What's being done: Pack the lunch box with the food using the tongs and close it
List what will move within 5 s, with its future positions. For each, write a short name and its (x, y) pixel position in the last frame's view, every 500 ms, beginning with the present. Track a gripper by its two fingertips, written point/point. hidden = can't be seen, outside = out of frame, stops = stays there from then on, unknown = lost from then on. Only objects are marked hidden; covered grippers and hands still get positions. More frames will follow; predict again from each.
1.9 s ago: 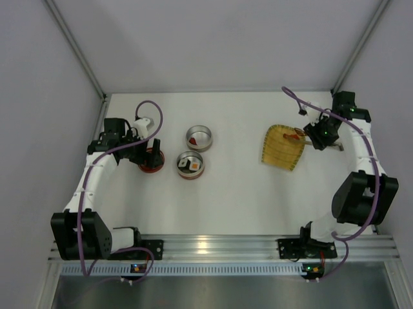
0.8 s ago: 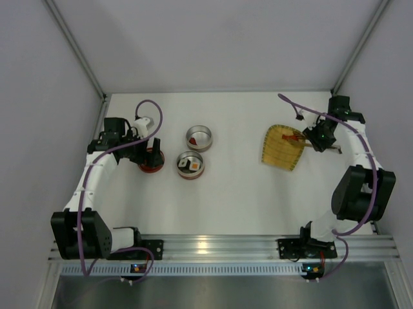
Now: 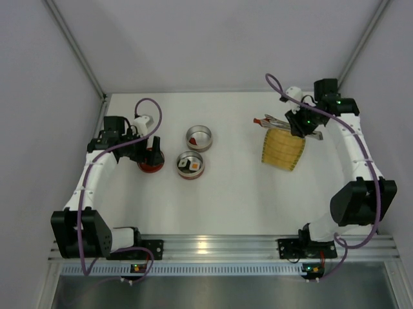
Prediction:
metal tongs: (291, 129) (233, 129) (225, 133) (224, 131) (228, 127) (315, 125) (330, 141) (323, 156) (320, 159) stops
orange-red toy drumstick: (261, 122) (203, 125) (201, 130) (199, 130) (203, 138) stops
robot's left gripper: (146, 155)/(163, 160) (146, 154)/(164, 159) (146, 154)/(163, 159) (146, 154)/(163, 159) (145, 154)/(163, 159) (145, 153)/(163, 159) (145, 153)/(163, 159) (145, 153)/(163, 159) (144, 153)/(162, 158) (133, 154)/(153, 160) (139, 164)/(148, 173)
robot's right gripper: (292, 133)/(296, 130) (236, 135)/(239, 130) (227, 137)/(230, 134) (224, 137)/(229, 131) (231, 131)/(233, 128) (327, 125)/(331, 124) (328, 149)/(332, 149) (320, 166)/(327, 166) (314, 169)/(333, 167) (319, 142)/(342, 136) (290, 150)/(308, 138)

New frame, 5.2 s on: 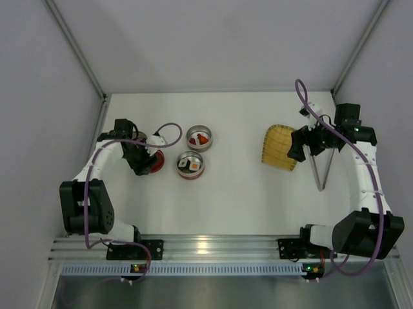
round red lid: (151, 160) (151, 160) (150, 161) (151, 143) (161, 124) (180, 152) (179, 156) (175, 148) (175, 147) stops
robot's left gripper: (143, 163)/(149, 173) (149, 165)/(151, 175) (153, 170)/(153, 172) (151, 156)/(151, 156) (165, 139)/(165, 139) (179, 159)/(179, 159) (177, 163)/(177, 163) (176, 156)/(176, 156) (177, 153)/(177, 153) stops
robot's right gripper: (288, 155)/(305, 144) (287, 158)/(304, 147) (286, 158)/(303, 148) (272, 158)/(287, 150) (232, 151)/(238, 141) (213, 160)/(214, 145) (204, 151)/(208, 136) (198, 141)/(202, 145) (191, 140)/(194, 148) (186, 139)/(188, 149) (183, 137)/(186, 149)

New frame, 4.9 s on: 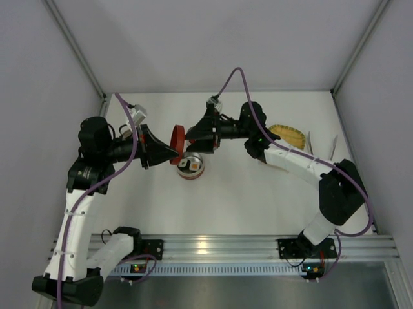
round red lid: (177, 145) (178, 144) (175, 145) (175, 142) (176, 138) (179, 137) (180, 140) (182, 141) (190, 143) (219, 145) (229, 150)
robot's left gripper: (179, 153)/(179, 153) (181, 152)/(181, 152) (179, 152)/(179, 152) (178, 150)/(178, 150) (180, 146)/(180, 146) (181, 144)/(181, 144) (182, 148)/(182, 148) (182, 150)/(182, 150) (162, 126)/(178, 142) (179, 127)/(191, 148) (212, 141)/(220, 156)
robot's right gripper: (184, 137)/(186, 149) (181, 136)/(183, 149) (179, 141)/(183, 148) (191, 138)/(197, 143) (200, 126)/(196, 132) (194, 133)/(190, 138) (188, 135)/(184, 139) (183, 141)/(182, 142) (195, 142)/(195, 142) (225, 143)/(226, 143) (235, 148)/(236, 149)

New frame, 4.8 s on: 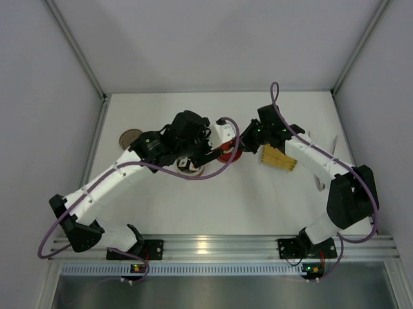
round red lid: (228, 149) (230, 153) hidden (226, 153) hidden (231, 160) (230, 160) (229, 158) (220, 158) (192, 151) (189, 167)
robot's left gripper: (201, 138)/(209, 156) (225, 155)/(231, 170) (233, 157)/(238, 168) (230, 156)/(234, 166) (228, 153)/(233, 163) (226, 146)/(233, 159) (228, 150)/(233, 161) (230, 156)/(230, 156) (220, 155)/(221, 155) (187, 149)/(187, 149) (186, 165)/(186, 165)
robot's right gripper: (231, 145)/(232, 146) (235, 152)/(235, 152) (233, 152)/(233, 153) (233, 153)/(233, 154) (233, 154)/(234, 155) (233, 155)/(234, 156) (233, 155)/(233, 156) (233, 155)/(233, 155) (229, 145)/(238, 163) (244, 127)/(250, 147) (252, 112)/(257, 130)

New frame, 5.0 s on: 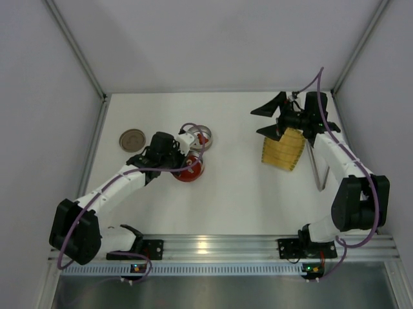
round red lid: (189, 167) (191, 162) (192, 162) (192, 162) (192, 163) (192, 162) (192, 162) (192, 160) (192, 159) (183, 155) (186, 155)
robot's left gripper: (186, 165)/(186, 165) (189, 159)/(189, 159) (190, 159)/(190, 159) (189, 160)/(190, 161) (189, 161)/(190, 161) (188, 161)/(191, 163) (190, 158)/(192, 161) (190, 158)/(191, 158) (191, 157)/(192, 157) (182, 153)/(183, 153) (184, 153)/(184, 153)

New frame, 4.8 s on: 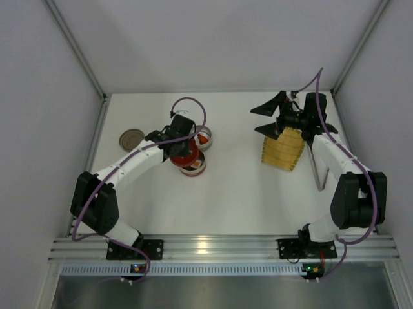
round red lid: (184, 153) (189, 157) (192, 160) (192, 160) (192, 160) (192, 160) (194, 165) (198, 173) (202, 180) (190, 198) (181, 211)
round red steel container with sushi: (192, 163) (192, 163) (192, 163) (192, 163) (192, 163) (192, 163) (194, 168) (198, 175) (202, 182) (190, 199) (182, 212)
robot's left gripper: (182, 151)/(183, 151) (190, 155)/(190, 155) (190, 156)/(190, 156) (191, 157)/(192, 157) (190, 157)/(191, 157) (190, 157)/(191, 157) (190, 159)/(191, 159) (194, 162)/(195, 163) (200, 180)/(200, 181) (188, 196)/(188, 196) (175, 211)/(172, 215)

